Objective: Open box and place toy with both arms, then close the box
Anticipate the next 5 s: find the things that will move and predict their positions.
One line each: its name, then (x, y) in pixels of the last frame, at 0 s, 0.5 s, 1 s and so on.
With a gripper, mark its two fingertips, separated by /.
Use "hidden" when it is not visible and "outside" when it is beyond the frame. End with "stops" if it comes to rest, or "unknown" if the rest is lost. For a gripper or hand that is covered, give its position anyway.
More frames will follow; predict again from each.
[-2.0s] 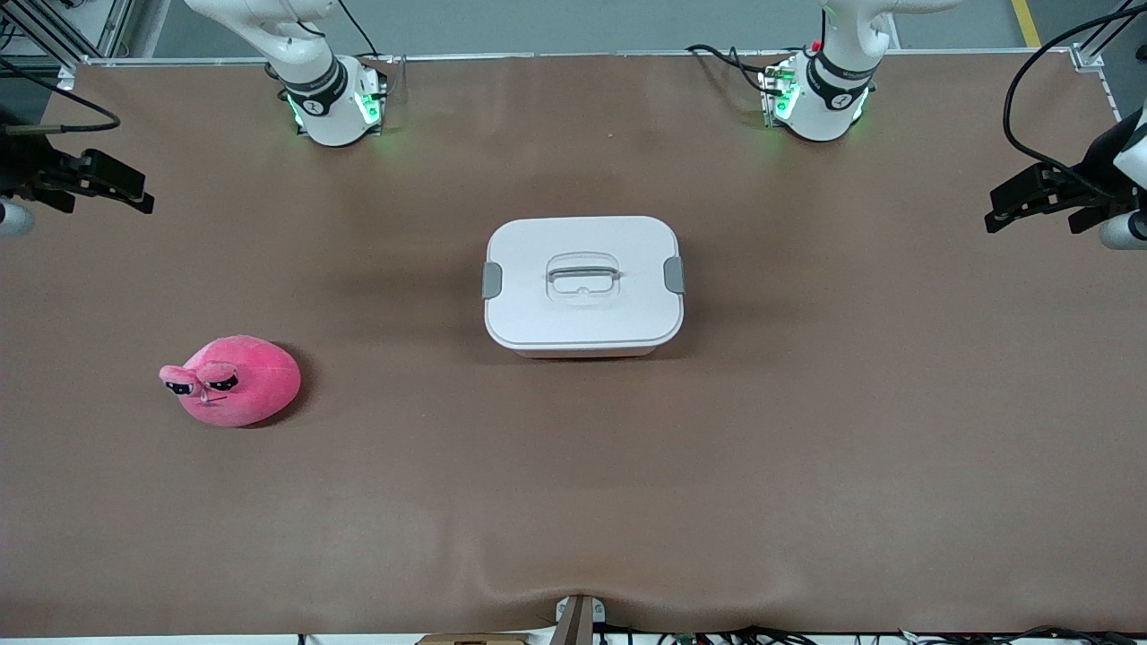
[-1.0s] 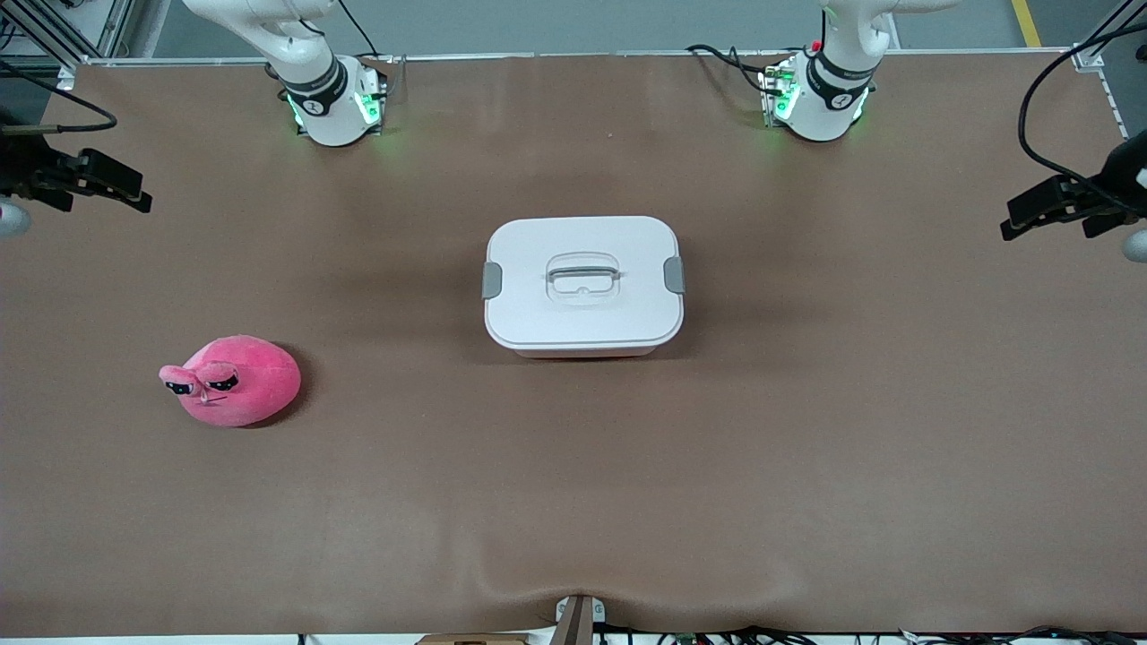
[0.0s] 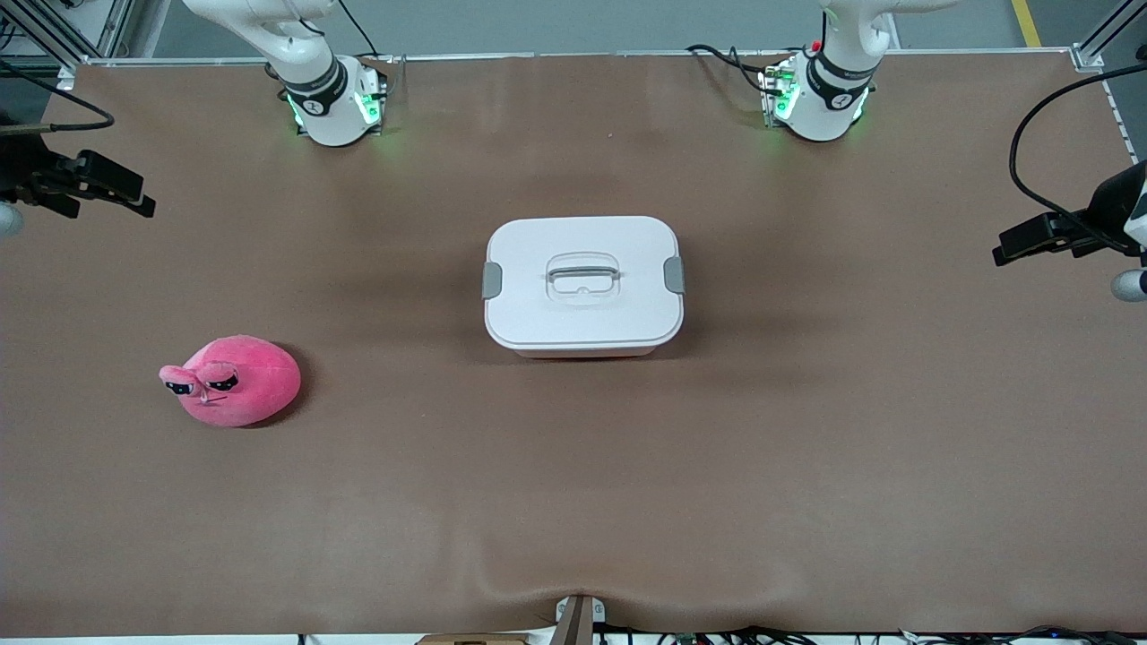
robot's left gripper: (999, 259)/(1071, 251) (949, 265)/(1017, 247) (889, 264)/(949, 233) (818, 259)/(868, 216) (756, 256)/(794, 204) (704, 260)/(730, 203) (654, 270)/(666, 213) (615, 280)/(617, 225) (580, 289)/(581, 238) (582, 297)/(583, 247) (586, 294)/(586, 246)
robot's right gripper: (81, 211)/(151, 210) (80, 211)/(150, 210) (78, 211)/(148, 210) (77, 211)/(148, 210) (79, 212)/(149, 211) (80, 213)/(150, 212) (106, 257)/(172, 259) (146, 324)/(206, 327) (191, 343)/(249, 343) (195, 372)/(257, 365) (183, 379)/(244, 363)

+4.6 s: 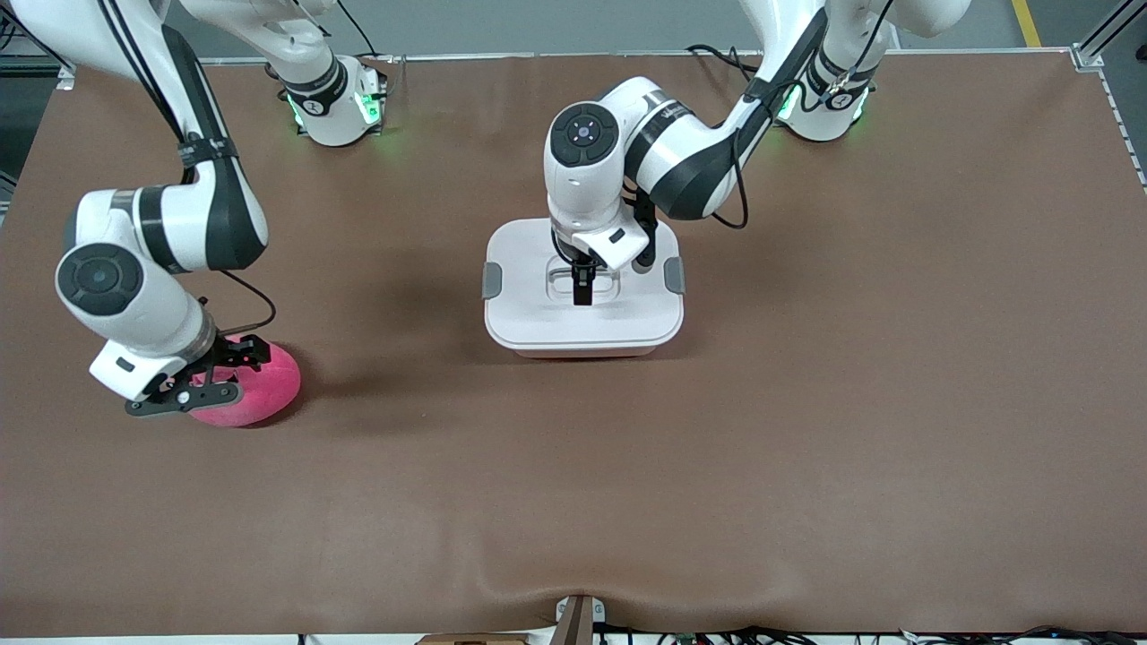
white box lid with handle: (582, 281) (582, 281) (582, 281) (582, 281) (582, 280) (581, 278) (592, 280) (629, 287) (686, 295) (745, 305) (799, 317)
pink plush toy: (235, 380) (235, 381) (236, 381) (237, 382) (236, 382) (234, 382) (227, 384) (204, 385) (239, 376) (297, 368) (374, 345)
robot's left gripper: (583, 297)/(584, 247) (585, 294)/(586, 246) (584, 290)/(585, 254) (589, 274)/(589, 267) (589, 273)/(589, 270) (588, 272)/(588, 268) (594, 273)/(594, 270) (631, 280)/(631, 277) (688, 286)/(688, 282) (760, 302)/(760, 299) (808, 313)/(808, 309)
robot's right gripper: (190, 376)/(253, 367) (182, 378)/(241, 360) (190, 377)/(245, 359) (197, 376)/(242, 361) (197, 379)/(242, 364) (207, 377)/(221, 372) (192, 388)/(200, 385) (159, 377)/(167, 372) (198, 370)/(205, 364) (268, 357)/(271, 350) (374, 318)/(373, 312)

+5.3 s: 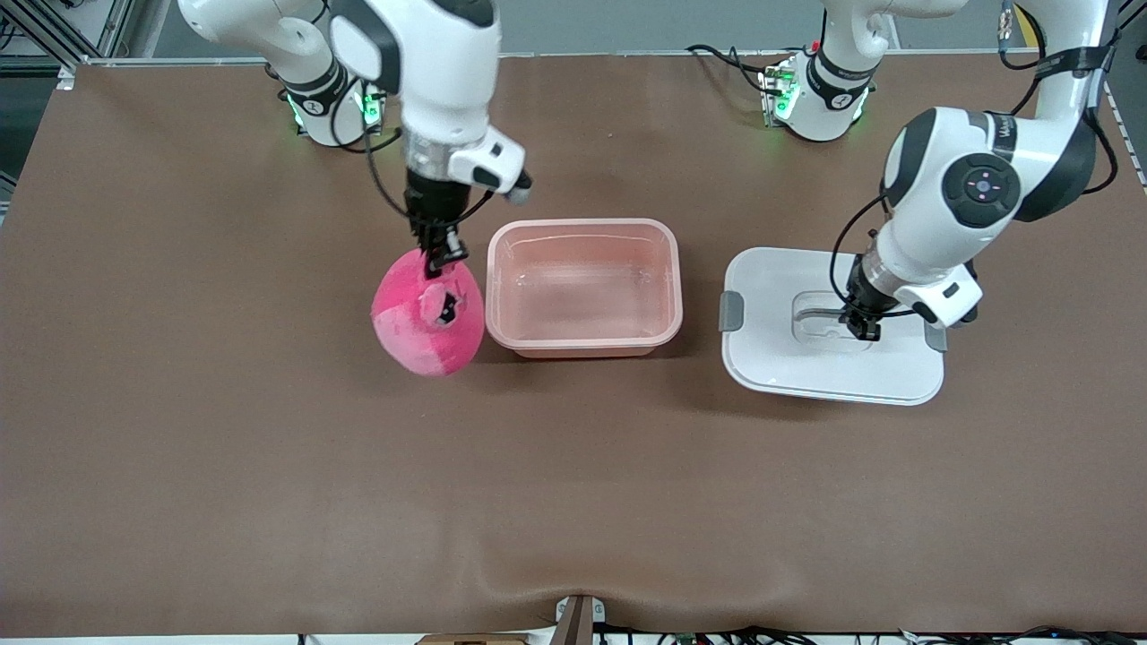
white box lid with handle: (833, 324) (839, 324) (843, 324) (844, 324) (844, 324) (841, 324) (811, 318) (760, 306) (713, 295) (665, 290) (622, 289)
pink plush toy: (428, 314) (460, 282) (500, 271) (550, 284) (574, 294) (579, 294) (579, 294) (579, 294) (579, 294) (579, 294) hidden
robot's left gripper: (845, 321)/(845, 317) (856, 322)/(856, 318) (856, 322)/(856, 318) (858, 322)/(858, 318) (858, 321)/(858, 317) (858, 321)/(858, 317) (830, 317)/(830, 313) (773, 304)/(773, 300) (725, 289)/(724, 285) (674, 283)/(673, 279) (623, 277)/(623, 273)
robot's right gripper: (430, 277)/(427, 271) (470, 237)/(466, 231) (498, 229)/(494, 223) (532, 237)/(512, 209) (522, 240)/(496, 197) (460, 277)/(449, 227) (352, 319)/(378, 268) (231, 338)/(286, 299) (139, 309)/(202, 284) (139, 255)/(204, 244) (102, 231)/(173, 223)

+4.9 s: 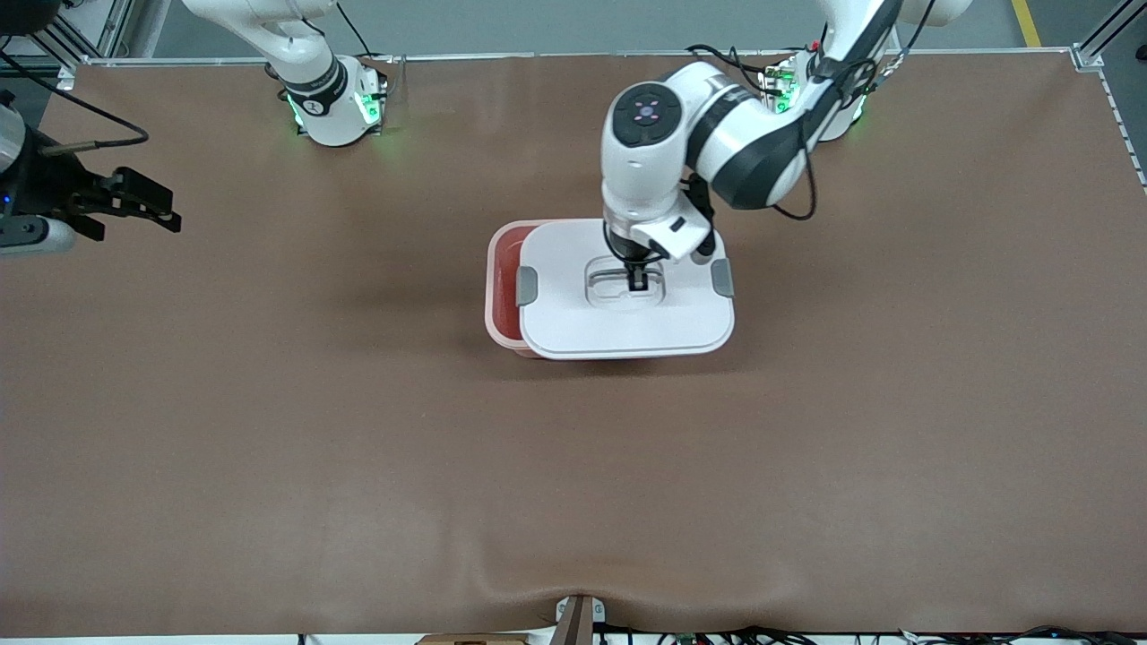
white box lid with handle: (625, 288) (606, 291) (591, 290) stops
robot's left gripper: (633, 280)/(633, 276) (607, 281)/(607, 277) (593, 281)/(593, 278) stops
robot's right gripper: (107, 234)/(178, 226) (93, 231)/(165, 226) (88, 230)/(159, 226) (58, 194)/(132, 191) (60, 196)/(133, 194) (60, 197)/(133, 194) (60, 197)/(133, 195) (51, 196)/(125, 195) (56, 200)/(130, 198) (69, 210)/(141, 208) (70, 211)/(141, 208)

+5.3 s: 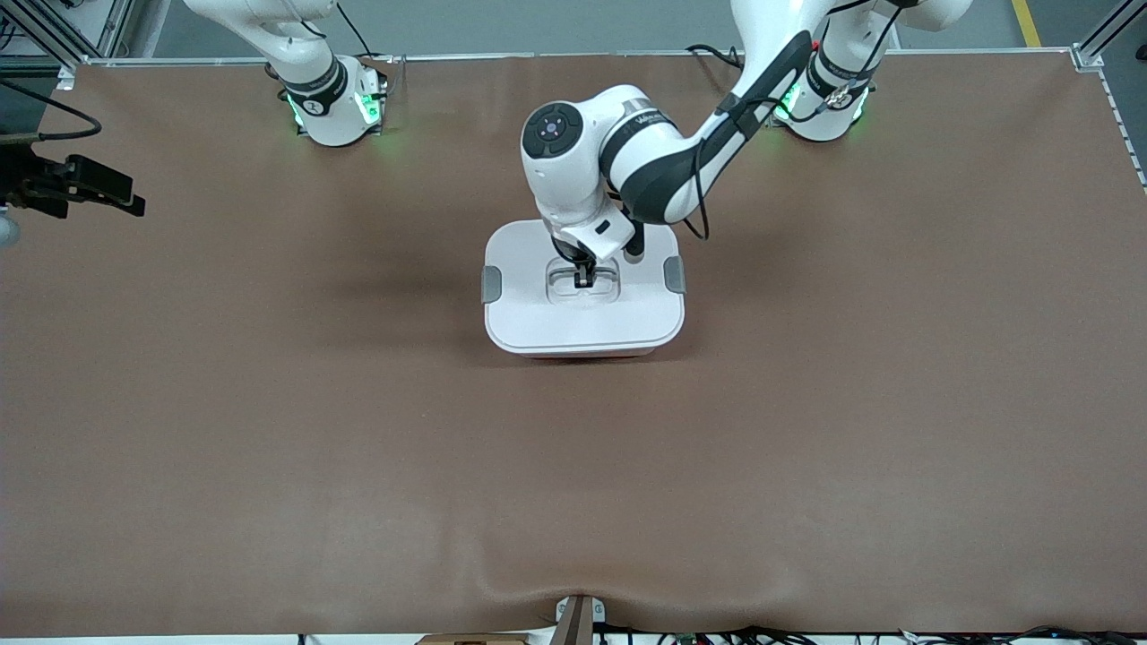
robot's left gripper: (590, 277)/(590, 273) (591, 277)/(590, 274) (596, 289)/(595, 271) (594, 300)/(590, 251) (612, 317)/(609, 266) (673, 334)/(681, 278) (701, 343)/(723, 290) (739, 351)/(773, 303) (801, 353)/(849, 313) (846, 330)/(905, 300) (923, 283)/(987, 259)
robot's right gripper: (70, 211)/(141, 208) (71, 211)/(142, 208) (72, 211)/(143, 208) (73, 212)/(144, 209) (79, 217)/(150, 214) (69, 220)/(141, 217) (48, 223)/(124, 222) stops

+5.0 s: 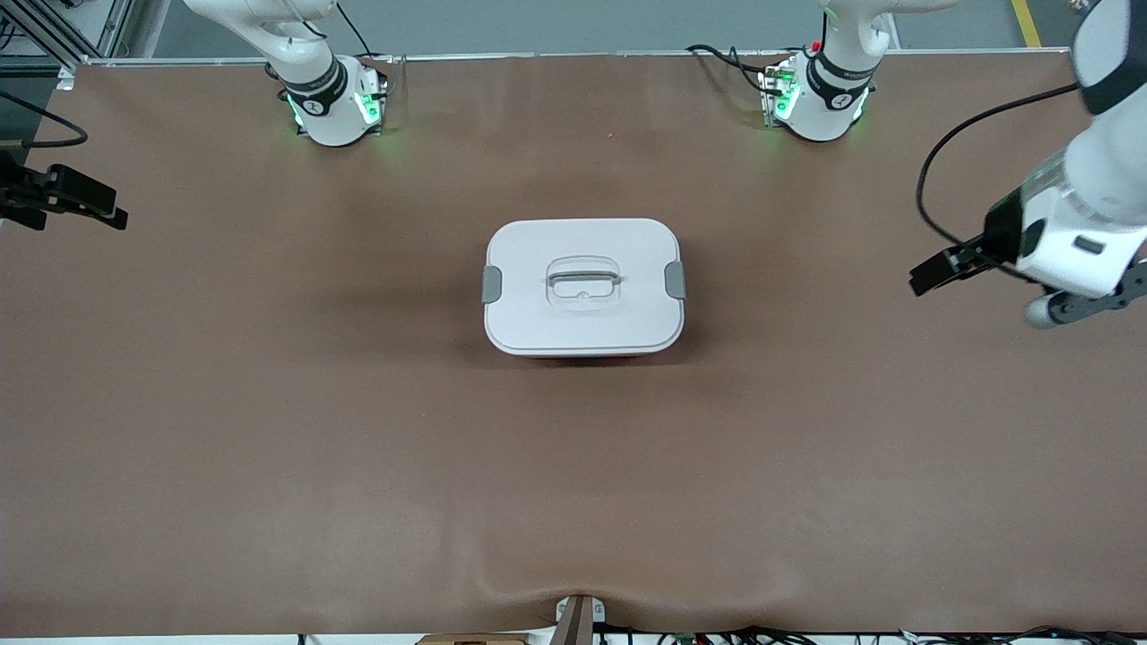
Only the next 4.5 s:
robot's left gripper: (919, 287)/(983, 262) (961, 220)/(1029, 197) (983, 205)/(1053, 185) (980, 213)/(1052, 200) (1014, 239)/(1087, 228) (1004, 247)/(1082, 236) (1008, 244)/(1088, 239) (1011, 244)/(1091, 239) (1007, 233)/(1081, 228) (995, 234)/(1068, 229)

